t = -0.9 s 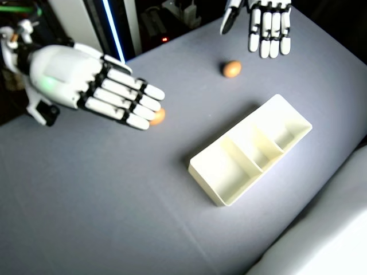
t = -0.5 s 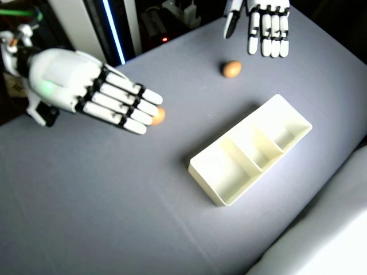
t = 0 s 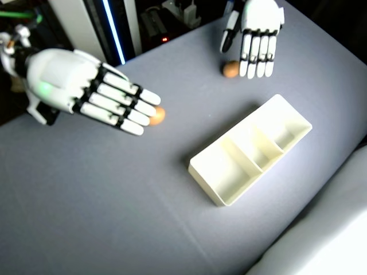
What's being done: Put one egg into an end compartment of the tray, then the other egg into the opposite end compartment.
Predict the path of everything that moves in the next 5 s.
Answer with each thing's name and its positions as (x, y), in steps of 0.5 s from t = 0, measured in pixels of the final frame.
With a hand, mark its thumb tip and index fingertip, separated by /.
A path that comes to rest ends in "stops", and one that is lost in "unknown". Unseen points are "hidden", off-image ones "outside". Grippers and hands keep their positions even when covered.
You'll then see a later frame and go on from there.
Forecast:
brown egg: (232, 69) (232, 69) (244, 60) (268, 69) (280, 106) (278, 139) (286, 132) stops
left robot hand: (128, 81)/(159, 101) (127, 82)/(157, 102) (127, 79)/(157, 99) (127, 79)/(156, 100) (126, 79)/(156, 100) (126, 76)/(157, 96) (128, 83)/(160, 102) (145, 105)/(172, 116) (152, 104)/(172, 112) (181, 117)/(202, 123) (217, 143)/(236, 149)
right robot hand: (222, 52)/(243, 76) (221, 65)/(230, 89) (237, 59)/(240, 71) (260, 73)/(269, 85) (264, 98)/(282, 114) (242, 89)/(274, 117) (244, 59)/(269, 76) (256, 42)/(276, 54) (257, 35)/(278, 46) (253, 34)/(274, 48) (250, 38)/(270, 53)

